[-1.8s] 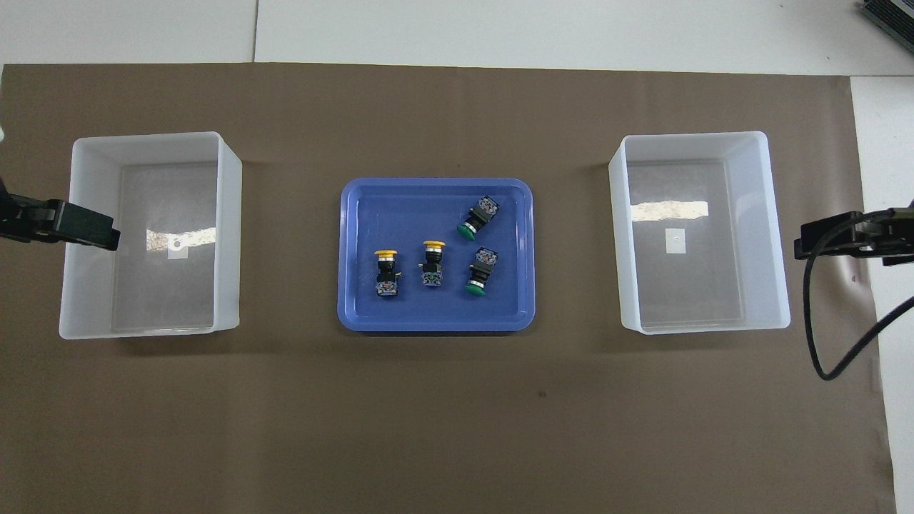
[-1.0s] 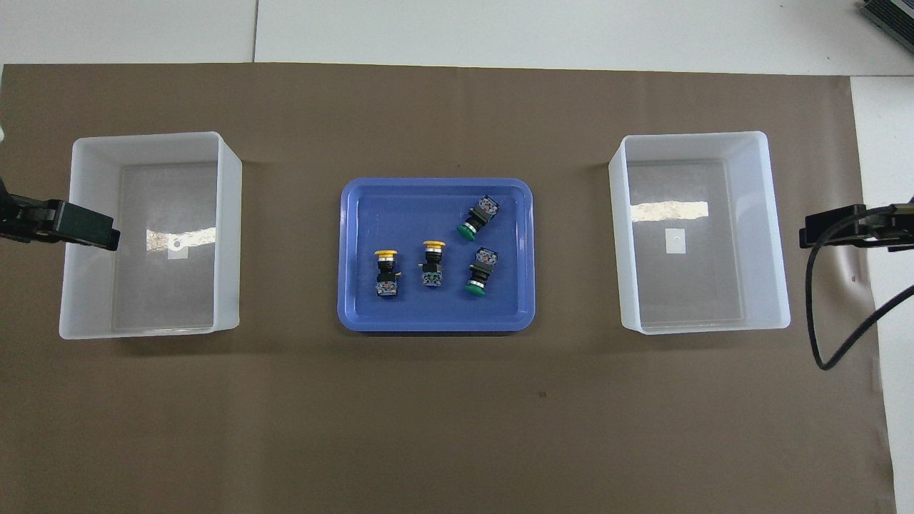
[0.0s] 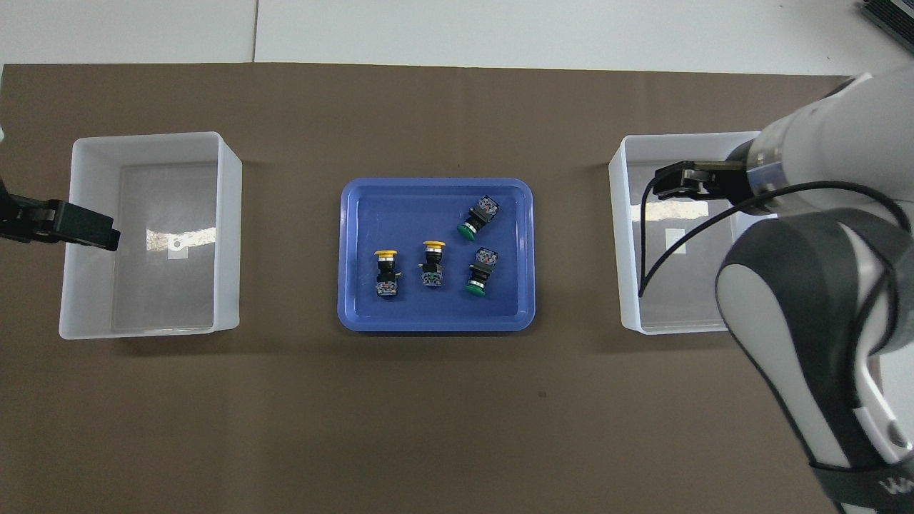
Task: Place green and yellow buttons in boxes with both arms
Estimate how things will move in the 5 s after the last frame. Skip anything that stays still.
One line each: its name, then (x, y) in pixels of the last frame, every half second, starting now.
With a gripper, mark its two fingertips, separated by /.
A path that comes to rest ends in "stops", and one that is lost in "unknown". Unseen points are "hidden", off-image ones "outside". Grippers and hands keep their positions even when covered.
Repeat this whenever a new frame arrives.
yellow push button: (386, 273) (386, 273) (386, 273) (386, 273) (386, 273) (386, 273) hidden (338, 240) (274, 203) (156, 171) (114, 189)
green push button: (478, 217) (478, 217) (478, 217) (478, 217) (478, 217) (478, 217) (538, 198) (654, 189) (714, 203) (695, 210) (694, 213)
robot's left gripper: (107, 239)/(26, 232) (107, 239)/(26, 232) (131, 221)/(52, 213) (208, 237)/(138, 224) (330, 260)/(271, 251) (378, 264)/(325, 258) (406, 271)/(361, 269) (384, 254)/(363, 255) (287, 189)/(263, 194) (161, 166)/(136, 168) (132, 189)/(107, 187)
robot's right gripper: (723, 193)/(653, 185) (563, 206)/(510, 190) (511, 213)/(463, 194) (508, 215)/(461, 196) (504, 221)/(461, 204) (492, 222)/(471, 214) (540, 200)/(515, 190) (677, 175)/(649, 173) (721, 202)/(697, 203) (708, 207)/(681, 209) (718, 193)/(664, 193)

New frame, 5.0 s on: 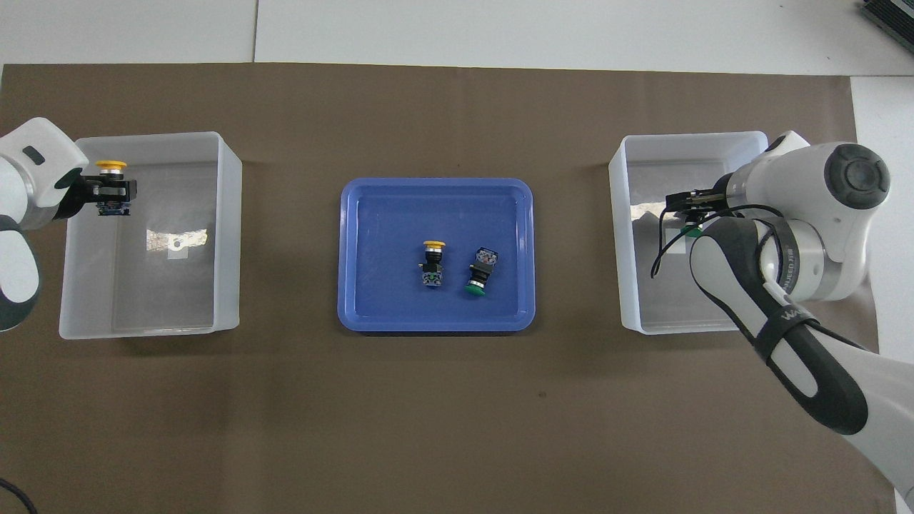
yellow push button: (113, 188) (152, 195) (172, 192) (184, 190) stops
yellow push button: (433, 263) (433, 263) (433, 263) (433, 263) (433, 263) (433, 263) (433, 263) (433, 263) (433, 263) (375, 226) (263, 182)
green push button: (481, 271) (481, 271) (481, 271) (481, 271) hidden hidden (616, 197) (691, 210) (675, 234) (667, 245) (665, 246)
robot's left gripper: (131, 189)/(106, 187) (169, 192)/(147, 189) (188, 189)/(167, 187) (196, 181)/(145, 176) (174, 183)/(117, 175) (259, 190)/(203, 184) (369, 229)/(316, 224) (450, 260)/(401, 256) (444, 261)/(421, 260) (407, 230)/(384, 232) (281, 175)/(256, 178)
robot's right gripper: (720, 193)/(666, 193) (608, 216)/(552, 200) (525, 255)/(475, 233) (503, 275)/(455, 258) (493, 270)/(471, 263) (515, 244)/(492, 235) (645, 187)/(617, 184) (707, 202)/(681, 201) (681, 232)/(658, 231) (694, 232)/(650, 230) (736, 202)/(677, 199)

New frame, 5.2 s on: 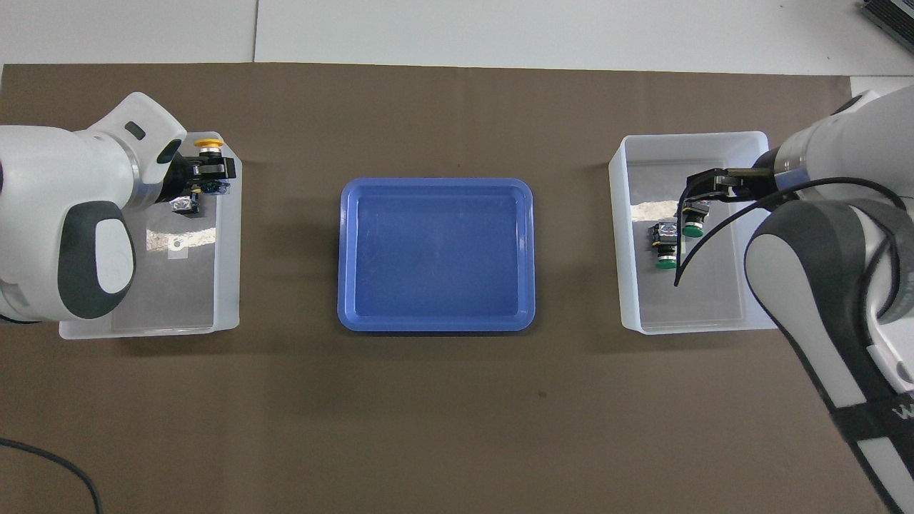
yellow push button: (211, 167) (124, 168) (101, 174) (132, 173) (157, 179) stops
robot's left gripper: (232, 166)/(207, 168) (140, 170)/(113, 168) (114, 179)/(88, 176) (149, 173)/(126, 173) (169, 178)/(147, 178) (177, 177)/(129, 178) (168, 161)/(116, 159) (194, 177)/(140, 169) (181, 179)/(120, 168) (137, 190)/(63, 179) (99, 198)/(16, 187)
robot's right gripper: (762, 195)/(697, 191) (841, 219)/(764, 213) (895, 242)/(812, 232) (885, 241)/(803, 233) (884, 241)/(802, 235) (897, 240)/(815, 236) stops

